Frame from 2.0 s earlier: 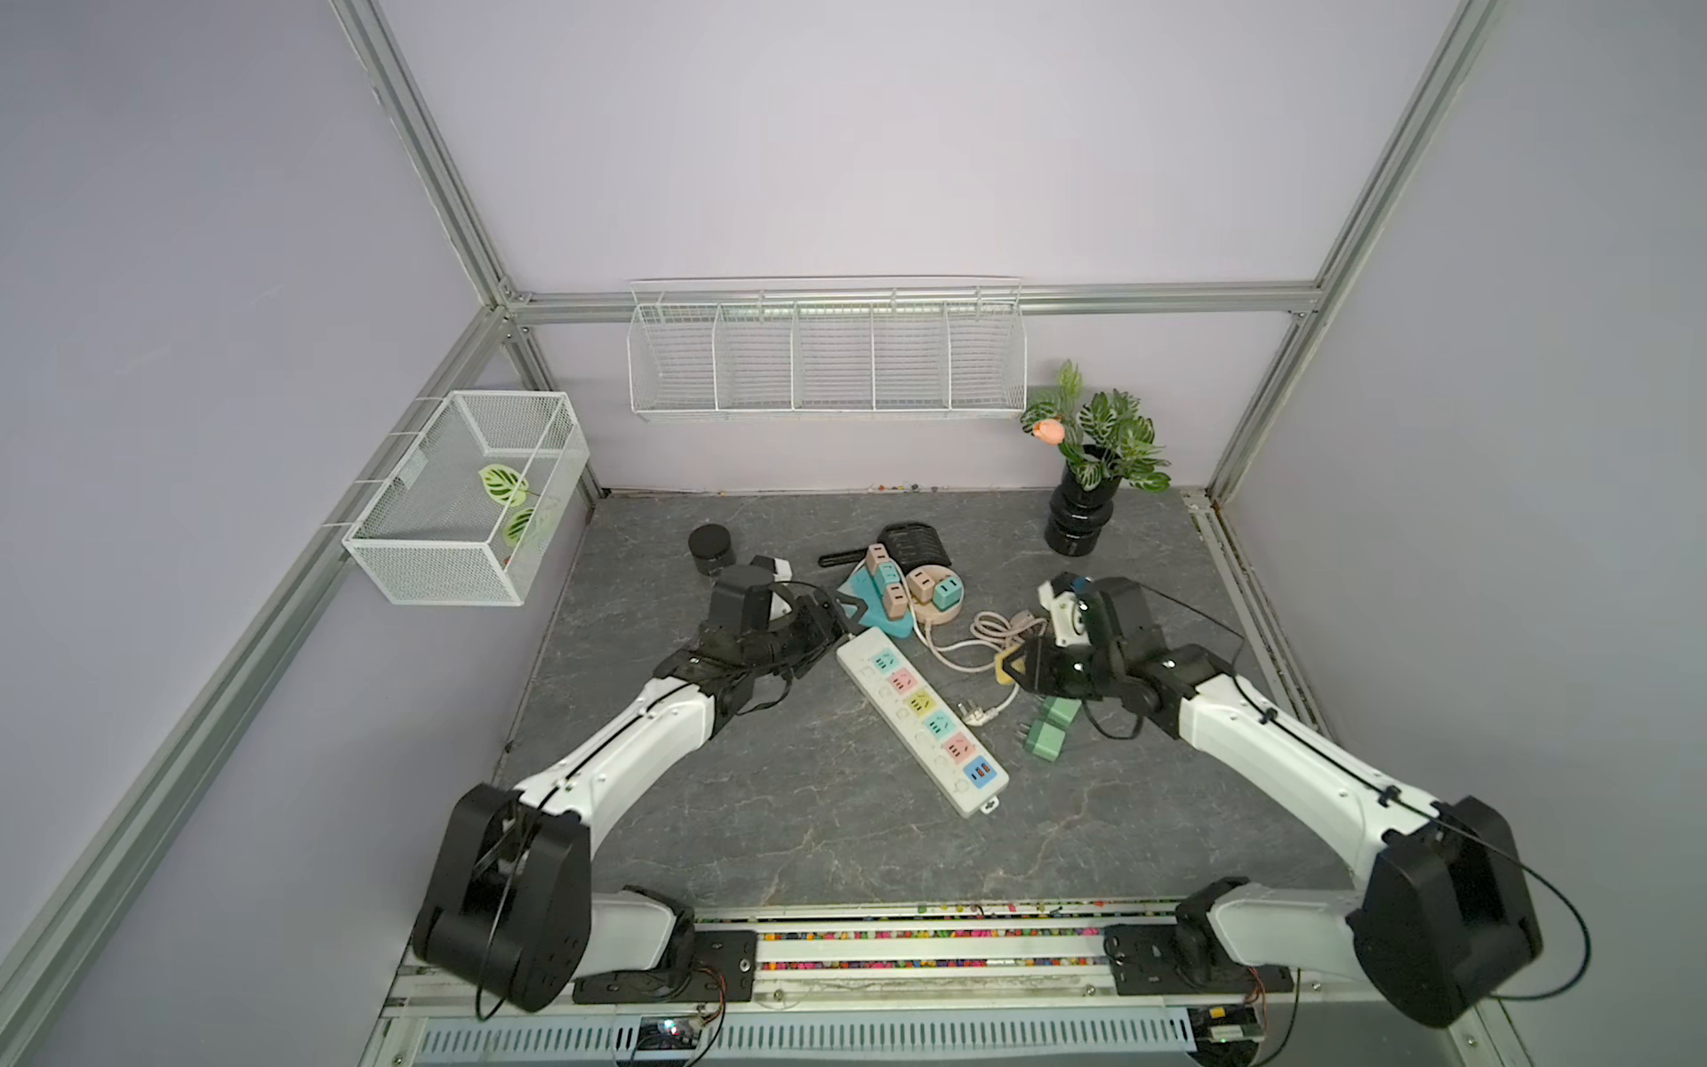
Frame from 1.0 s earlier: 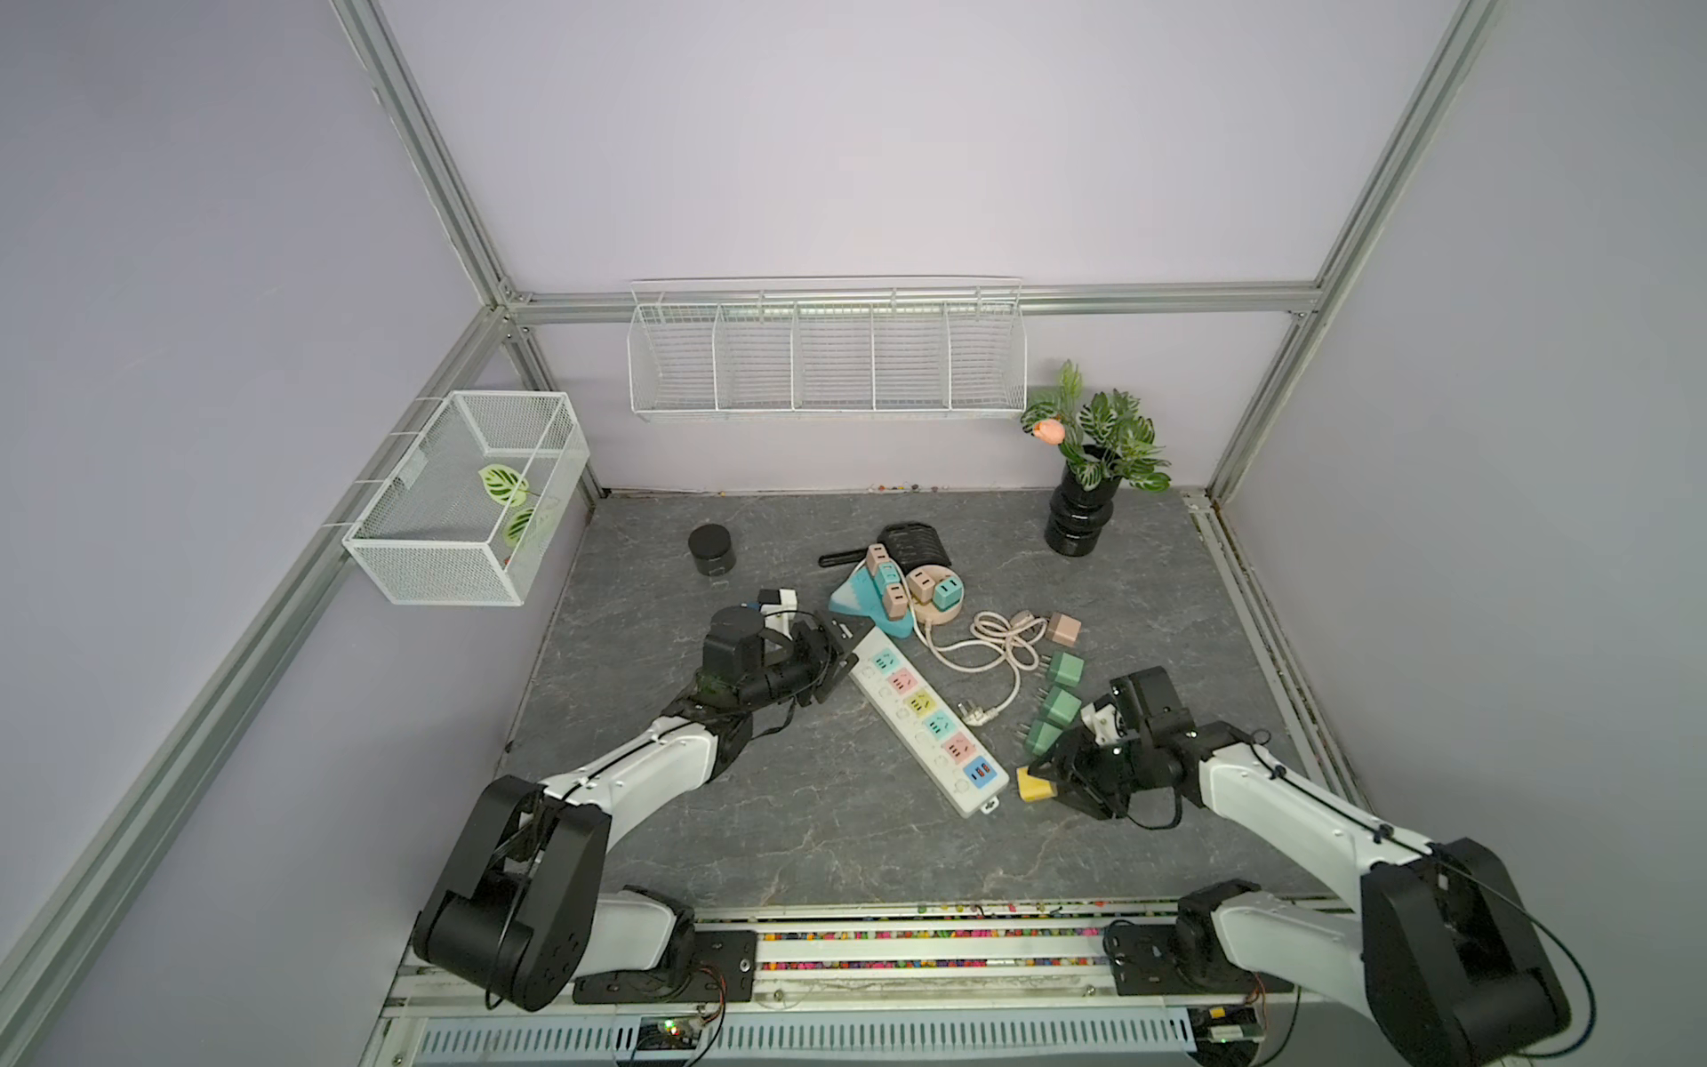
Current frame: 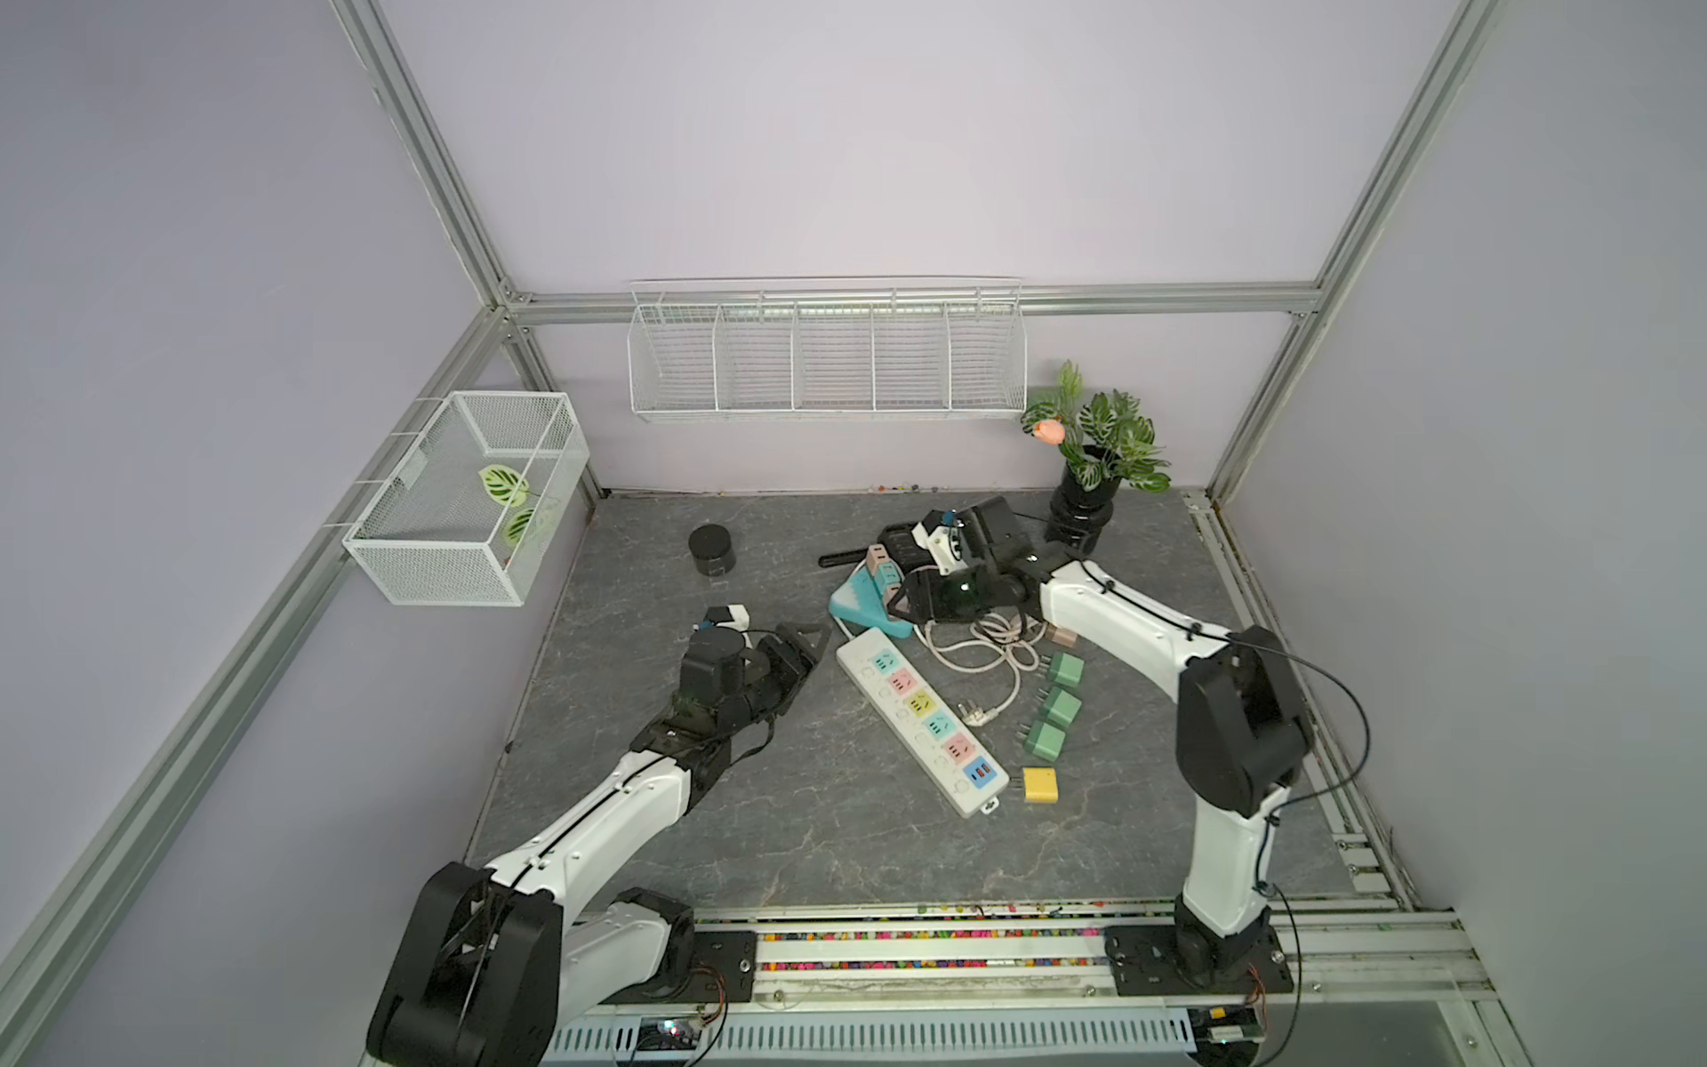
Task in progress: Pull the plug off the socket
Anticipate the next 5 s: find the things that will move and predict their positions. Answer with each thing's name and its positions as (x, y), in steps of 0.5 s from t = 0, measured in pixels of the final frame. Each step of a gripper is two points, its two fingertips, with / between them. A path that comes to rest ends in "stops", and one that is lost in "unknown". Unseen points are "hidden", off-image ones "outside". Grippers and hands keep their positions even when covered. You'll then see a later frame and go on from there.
white power strip: (923, 720) (923, 720) (922, 734) (921, 748) stops
blue triangular socket: (872, 598) (872, 598) (881, 618) (892, 638) stops
teal plug: (888, 579) hidden hidden hidden hidden hidden hidden hidden hidden (914, 619) (909, 619)
pink plug: (878, 558) (878, 558) (884, 576) (893, 595) (896, 595) (893, 594) (891, 592) hidden (905, 597) stops
left gripper: (814, 659)/(816, 632) (817, 662)/(824, 636) (828, 659)/(839, 635) (840, 654)/(853, 630) (847, 648)/(861, 625) (853, 648)/(872, 627) (854, 648)/(872, 627) (857, 649)/(874, 627) (862, 654)/(883, 630) (860, 651)/(880, 628) (855, 645)/(867, 624)
right gripper: (899, 616)/(893, 592) (896, 614)/(887, 590) (904, 634)/(894, 610) (913, 654)/(902, 630) (914, 653)/(903, 629) (908, 650)/(897, 626) (901, 649)/(891, 625) (905, 654)/(894, 630) (923, 655)/(913, 631) (957, 658)/(950, 634) (1018, 701)/(1014, 677)

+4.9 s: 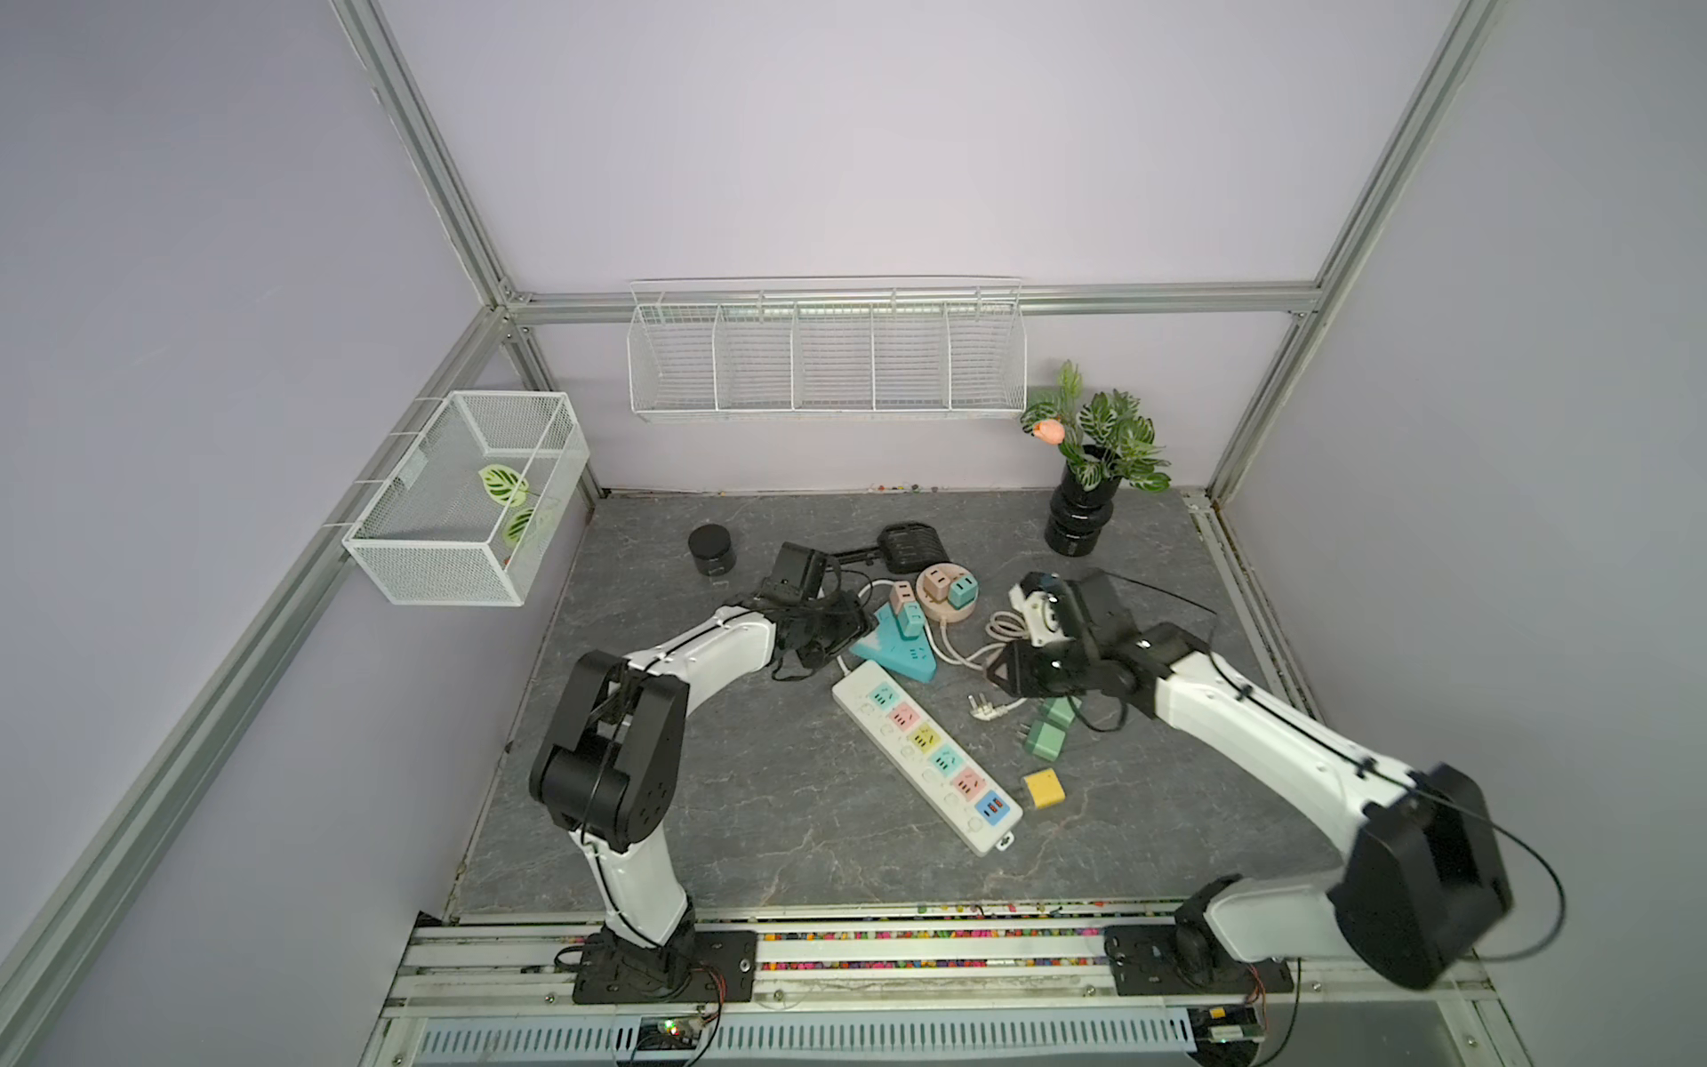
blue triangular socket: (896, 643) (896, 643) (896, 643) (896, 643) (896, 643) (897, 643) (899, 643) (899, 643) (908, 649) (920, 670) (912, 680)
right gripper: (998, 686)/(995, 662) (1102, 763)/(1088, 739) (1099, 782)/(1083, 755) (990, 675)/(979, 654) (910, 625)/(902, 604) (912, 630)/(904, 608) (911, 630)/(903, 608) (907, 630)/(897, 608) (918, 636)/(909, 615) (934, 651)/(926, 630) (928, 662)/(918, 640)

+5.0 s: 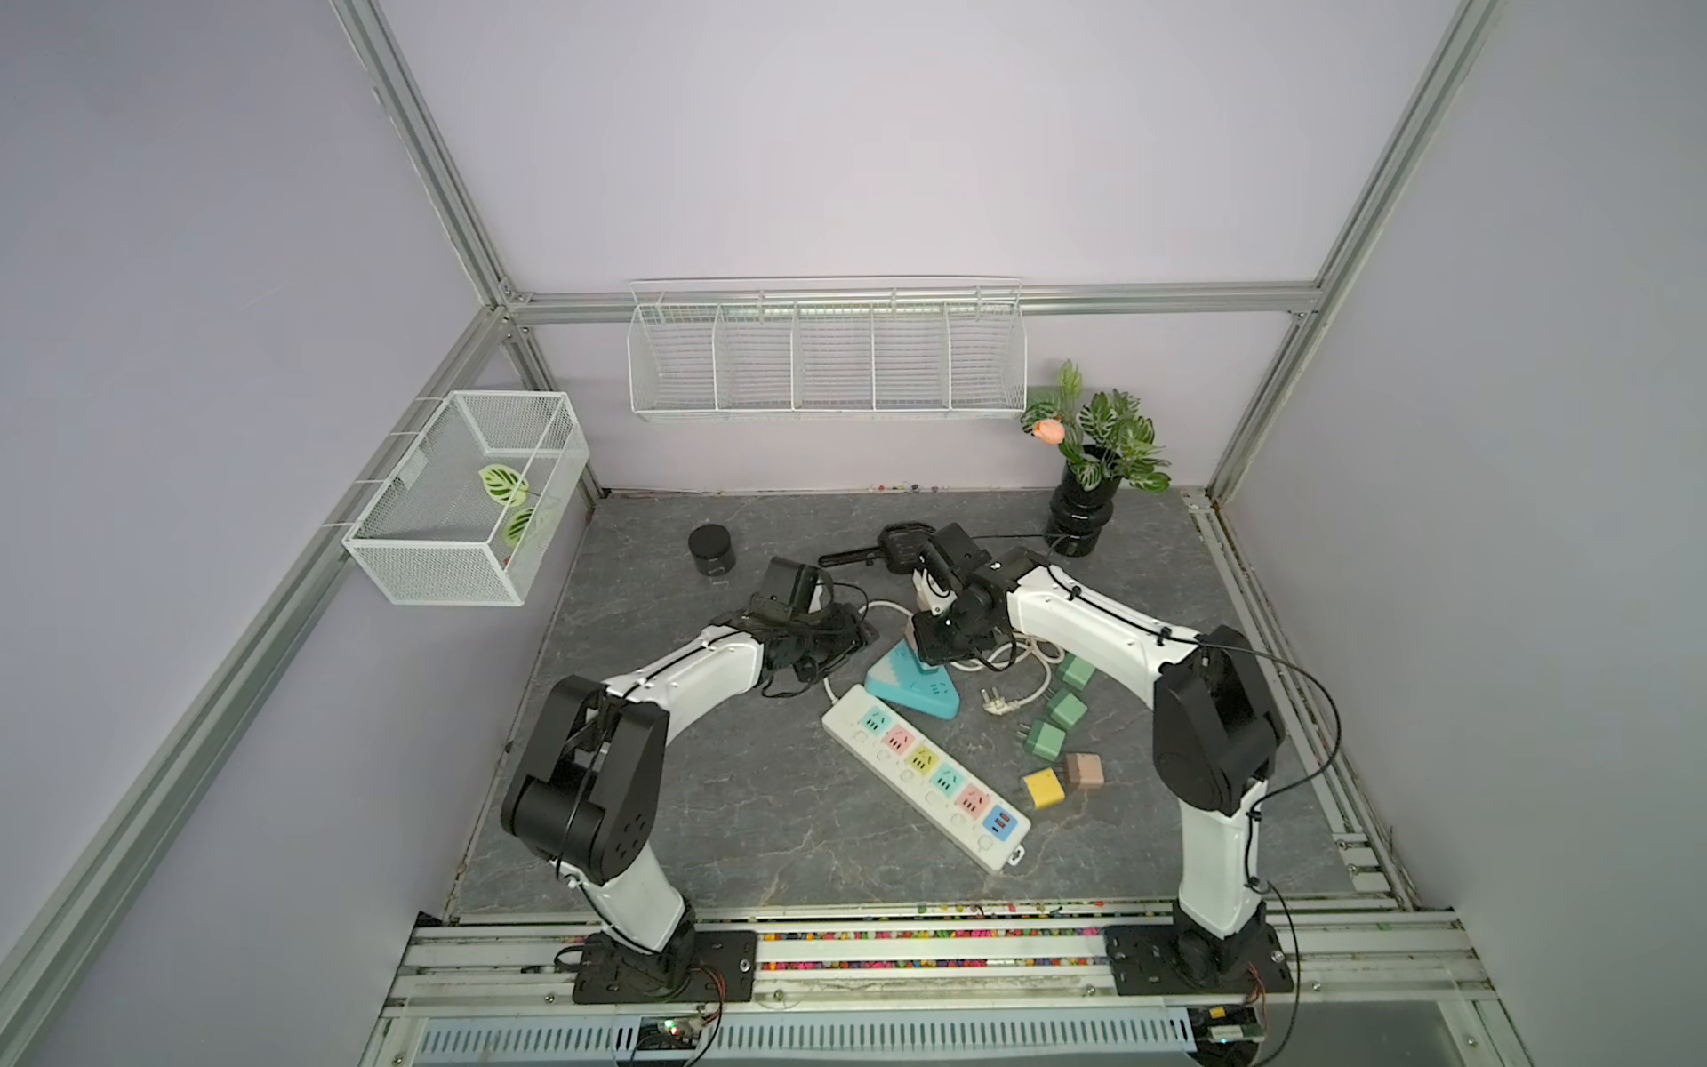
left gripper: (859, 648)/(872, 630) (891, 662)/(907, 643) (889, 662)/(907, 643) (889, 662)/(908, 643) (889, 657)/(905, 638) (885, 645)/(895, 624) (840, 660)/(848, 634) (836, 671)/(846, 646) (844, 666)/(855, 643) (858, 656)/(869, 635) (865, 667)/(881, 649)
right gripper: (928, 662)/(918, 640) (926, 664)/(918, 643) (923, 664)/(918, 643) (926, 665)/(920, 644) (971, 679)/(963, 656) (1070, 708)/(1062, 683) (1117, 718)/(1106, 691) (1110, 704)/(1099, 676) (1022, 677)/(1012, 651) (908, 647)/(898, 626) (904, 643)/(893, 622)

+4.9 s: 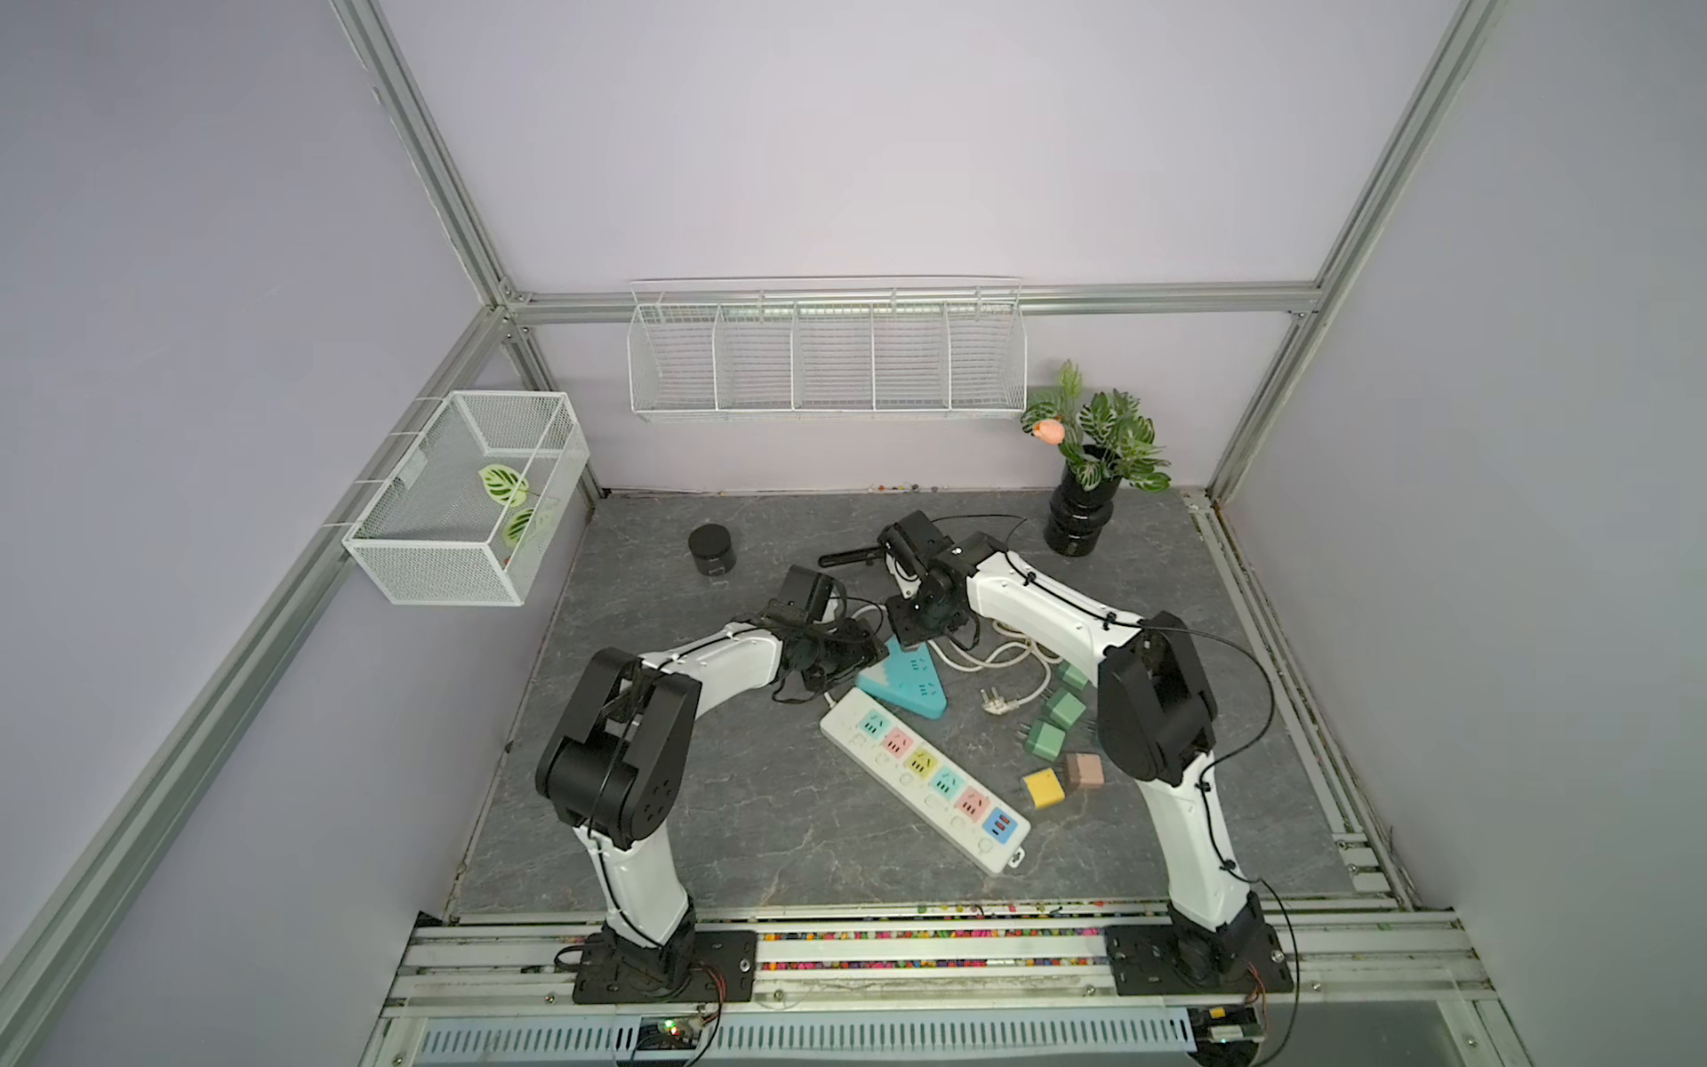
left gripper: (864, 667)/(880, 648) (867, 670)/(886, 651) (867, 670)/(886, 651) (865, 664)/(882, 643) (863, 658)/(878, 636) (860, 653)/(874, 629) (853, 652)/(867, 627) (846, 652)/(861, 626) (844, 648)/(860, 622) (864, 635)/(879, 611) (879, 615)/(890, 592)
right gripper: (904, 643)/(893, 622) (904, 643)/(893, 622) (907, 643)/(896, 622) (967, 649)/(959, 626) (1027, 654)/(1022, 631) (1072, 657)/(1070, 633) (1060, 650)/(1056, 625) (1047, 643)/(1043, 617) (1031, 634)/(1024, 608) (997, 617)/(986, 593) (969, 603)/(954, 582)

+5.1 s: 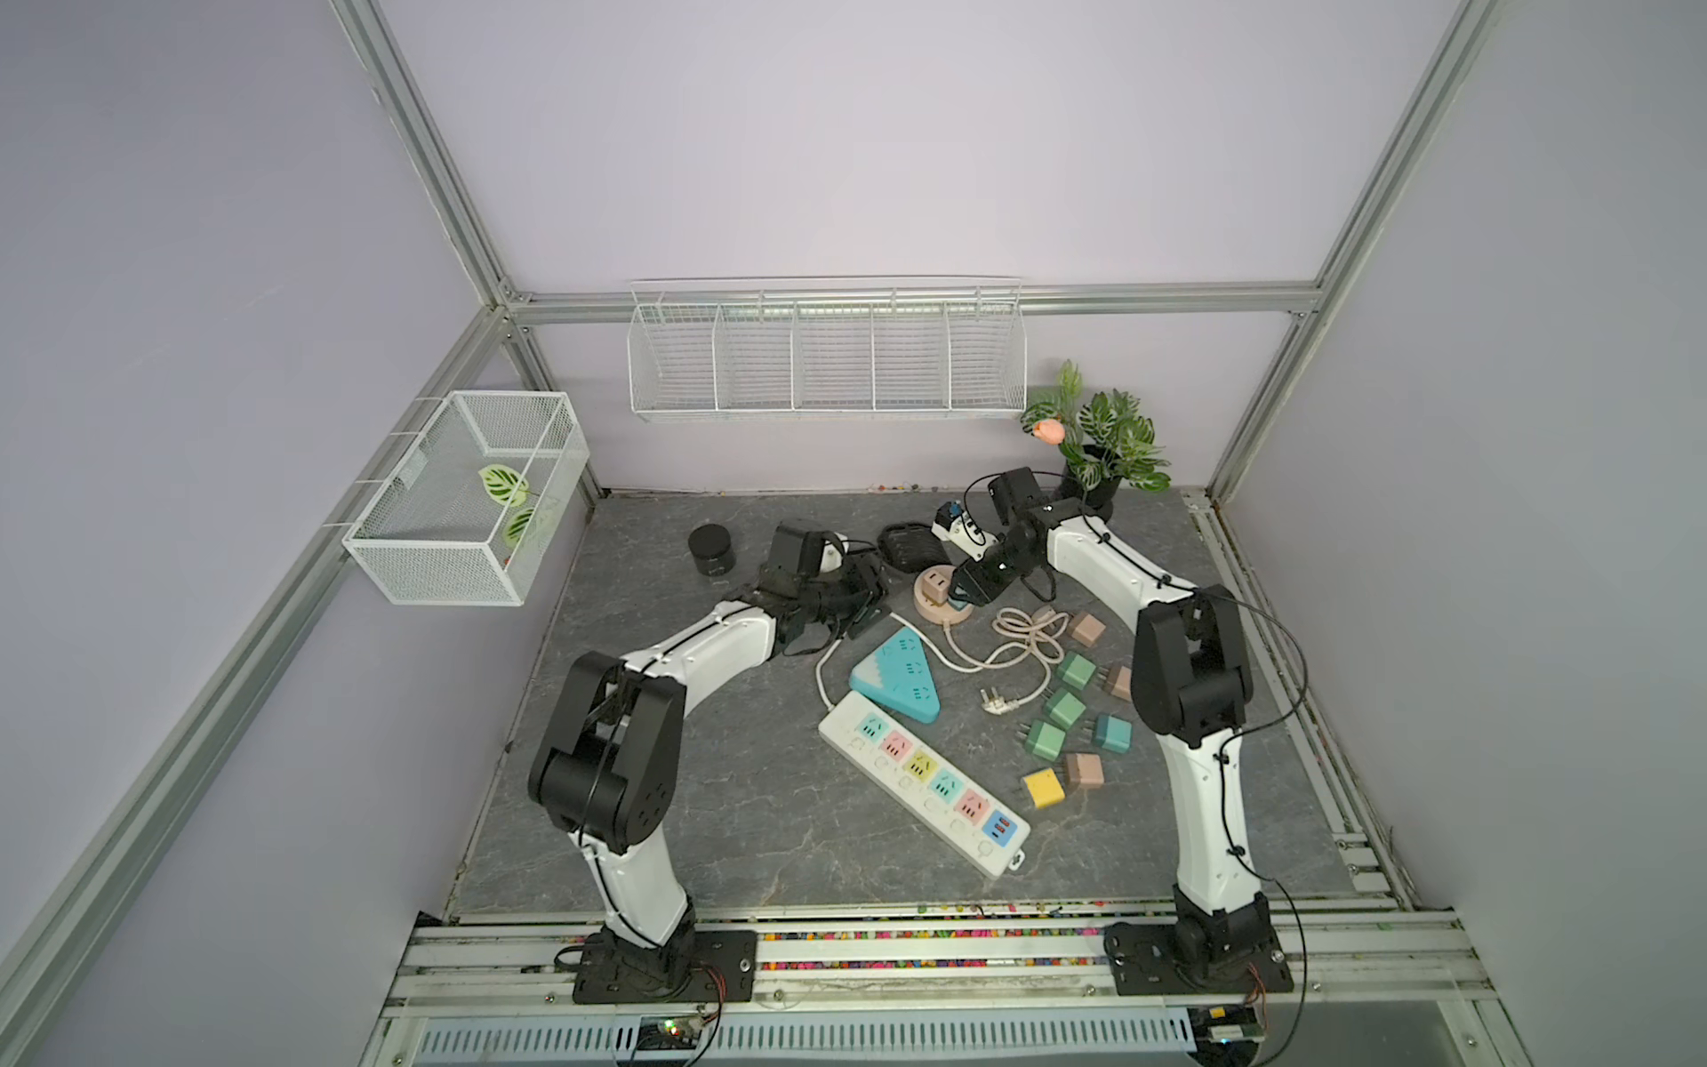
left gripper: (878, 606)/(886, 582) (904, 595)/(918, 574) (915, 606)/(931, 582) stops

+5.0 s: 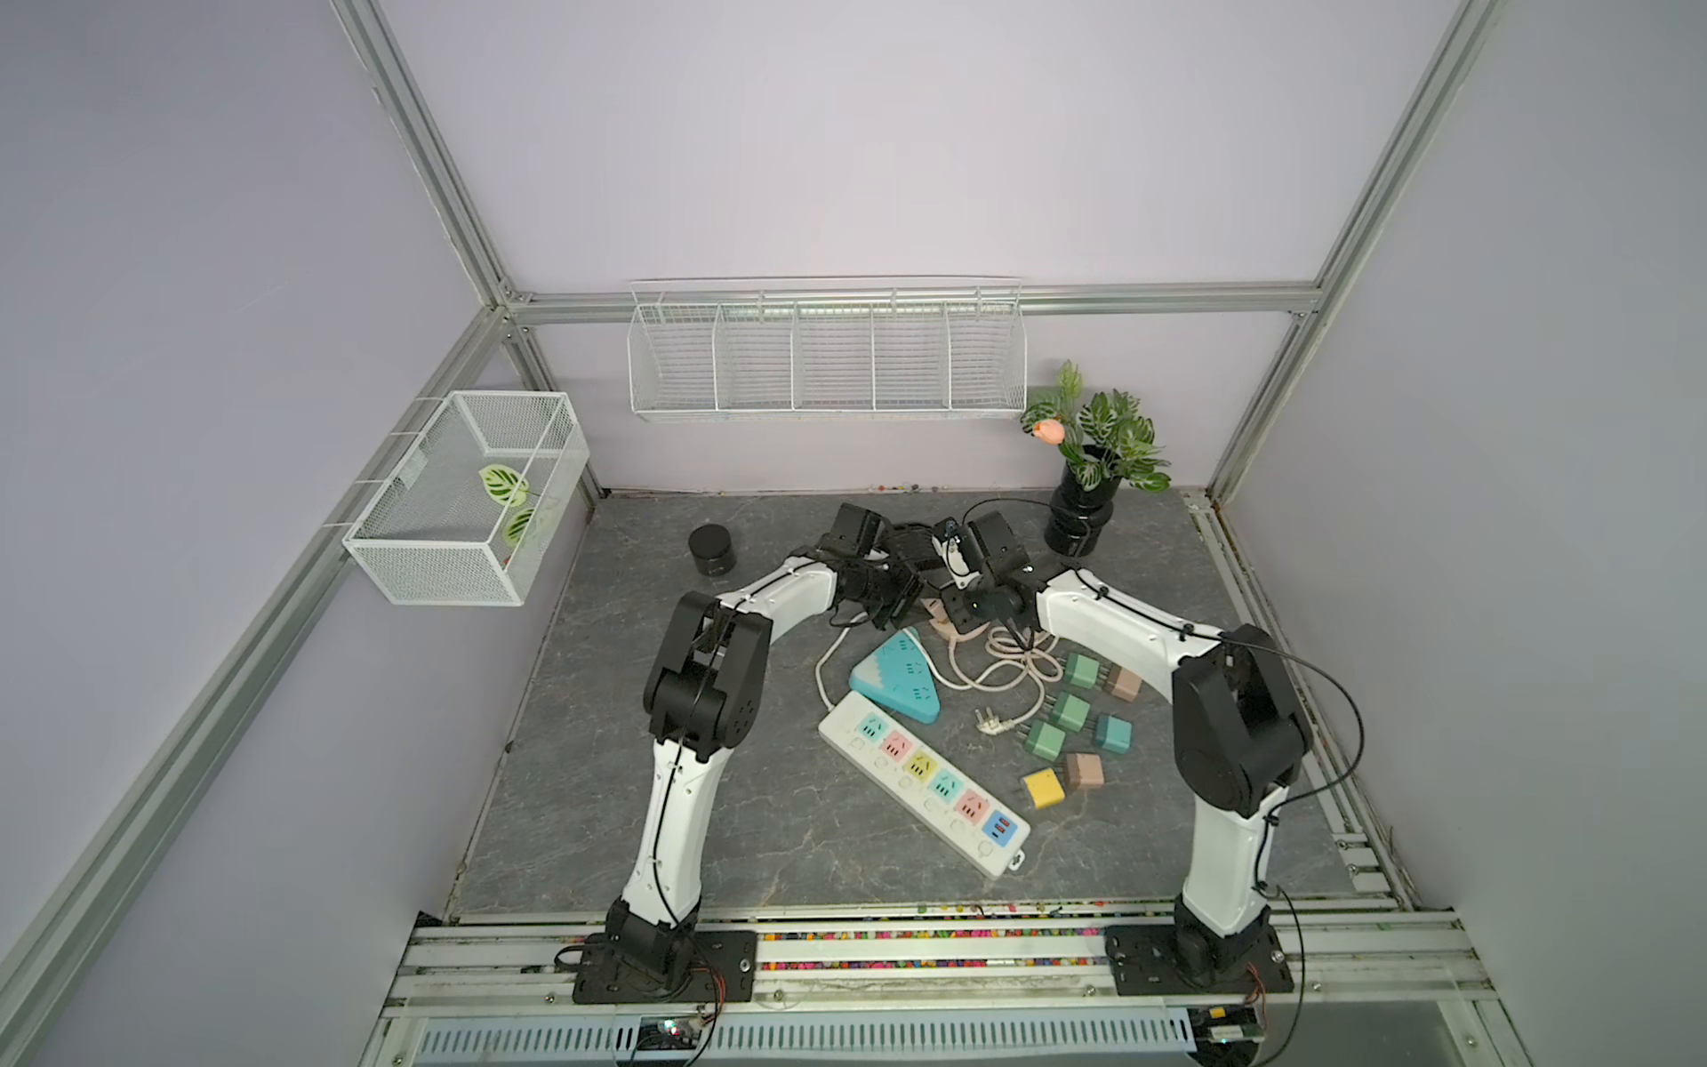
round pink socket: (950, 611) (940, 622) (931, 633) (927, 640) (930, 640) (931, 640) (931, 640) (931, 640) (931, 642) (939, 640) (951, 636)
teal plug: hidden hidden hidden hidden (1080, 654) (1112, 650) (1144, 640) hidden hidden hidden hidden
left gripper: (915, 611)/(931, 590) (905, 621)/(923, 600) (894, 631)/(914, 610) (887, 628)/(905, 605) (882, 599)/(893, 573) (849, 631)/(857, 605) (814, 677)/(822, 650) (835, 672)/(844, 645) (843, 670)/(853, 643) (857, 666)/(870, 640) (880, 660)/(897, 636)
right gripper: (963, 630)/(947, 608) (953, 643)/(936, 622) (942, 656)/(924, 635) (967, 663)/(949, 640) (1061, 666)/(1045, 638) (1128, 662)/(1117, 634) (1141, 652)/(1136, 621) (1041, 623)/(1031, 597) (954, 633)/(940, 611) (932, 642)/(916, 622) (948, 632)/(932, 613)

